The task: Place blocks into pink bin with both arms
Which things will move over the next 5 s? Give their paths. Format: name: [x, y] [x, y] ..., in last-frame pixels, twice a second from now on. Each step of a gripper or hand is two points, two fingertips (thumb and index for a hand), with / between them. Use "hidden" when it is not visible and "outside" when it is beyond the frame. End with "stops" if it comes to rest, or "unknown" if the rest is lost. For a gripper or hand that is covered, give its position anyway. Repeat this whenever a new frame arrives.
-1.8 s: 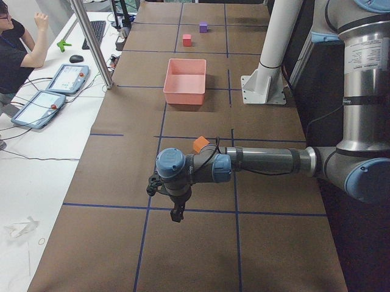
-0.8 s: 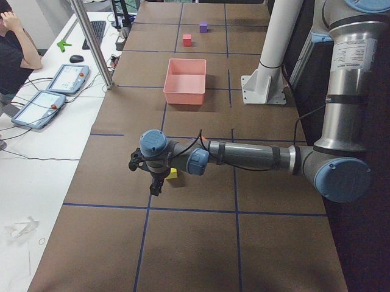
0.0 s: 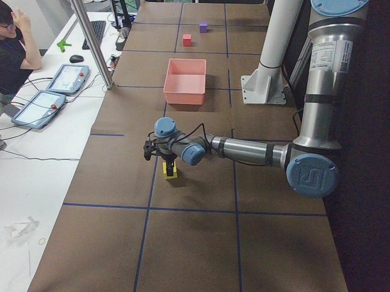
yellow block: [170, 170] [170, 170] [169, 167] [165, 157] [165, 140] [170, 111] [175, 82] [184, 87] [192, 91] [195, 92] [195, 92]
person's hand: [13, 15]/[18, 9] [13, 17]/[17, 13] [13, 19]/[16, 16] [13, 21]/[15, 18] stops
robot's left gripper: [171, 175]/[172, 158] [169, 175]/[170, 159] [171, 177]/[172, 162] [171, 171]/[172, 162] [161, 143]/[163, 135] [159, 111]/[161, 103] [177, 87]/[178, 80] [184, 82]/[185, 72] [184, 85]/[186, 75] stops
robot's right gripper: [194, 1]/outside [194, 1]/outside [194, 1]/outside [194, 1]/outside [194, 1]/outside [194, 1]/outside [194, 1]/outside [192, 2]/outside [187, 11]/[186, 7] [183, 29]/[182, 23] [185, 35]/[185, 29]

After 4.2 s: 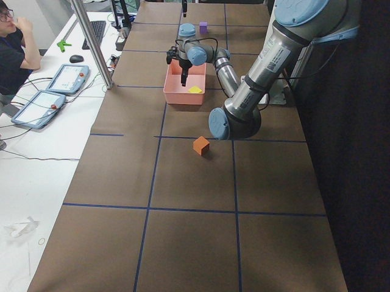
red block: hidden hidden hidden hidden hidden hidden hidden [184, 53] [186, 65] [188, 77] [188, 82]
robot's left gripper: [184, 86]/[186, 76] [184, 86]/[186, 76] [184, 86]/[186, 76] [184, 86]/[186, 76] [184, 86]/[186, 75] [176, 97]/[183, 87] [167, 123]/[177, 112] [173, 139]/[184, 128] [177, 139]/[188, 127] [182, 140]/[193, 129] [190, 143]/[201, 133]
robot's right gripper: [185, 16]/[184, 12] [183, 32]/[183, 27] [186, 36]/[185, 30] [189, 41]/[188, 35] [189, 42]/[188, 38] [185, 41]/[184, 37] [182, 43]/[183, 39] [185, 55]/[187, 50] [185, 60]/[188, 53] [183, 53]/[185, 46] [181, 46]/[183, 39]

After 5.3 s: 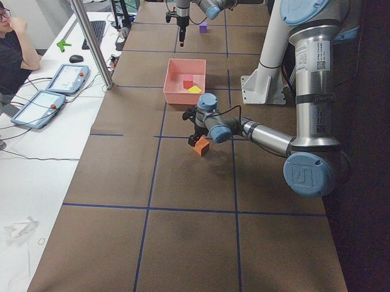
orange block: [201, 145] [201, 144] [201, 142] [194, 122] [184, 92] [178, 77] [181, 90] [182, 94] stops
robot's left gripper: [194, 146]/[205, 136] [197, 151]/[208, 142] [202, 148]/[209, 141] [188, 133]/[195, 126] [180, 98]/[184, 91] [178, 77]/[181, 71] [179, 77]/[183, 67] stops
robot's right gripper: [181, 46]/[183, 39] [182, 45]/[183, 38] [180, 39]/[181, 33] [180, 27]/[178, 21] [186, 16]/[183, 11] [193, 14]/[189, 9] [198, 15]/[194, 10] [198, 18]/[197, 13] [200, 23]/[199, 17] [202, 26]/[202, 20] [203, 28]/[202, 24]

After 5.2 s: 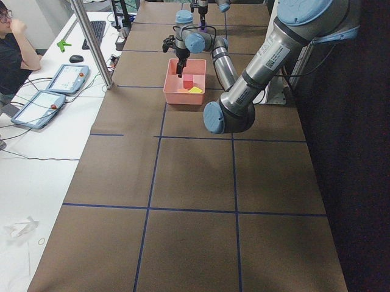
purple block: [203, 27] [199, 27] [191, 33] [183, 38] [180, 55] [177, 72] [175, 78] stops
robot's left gripper: [180, 77]/[184, 67] [168, 94]/[176, 85] [152, 129]/[163, 117] [155, 173]/[167, 156] [162, 187]/[174, 168] [164, 191]/[175, 172] [175, 202]/[184, 182] [183, 213]/[189, 191] stops
robot's right gripper: [203, 28]/[202, 25] [198, 29]/[197, 25] [186, 28]/[187, 24] [182, 40]/[184, 36] [178, 54]/[181, 49] [174, 54]/[178, 46] [167, 35]/[169, 28] [171, 12]/[169, 6] outside outside outside

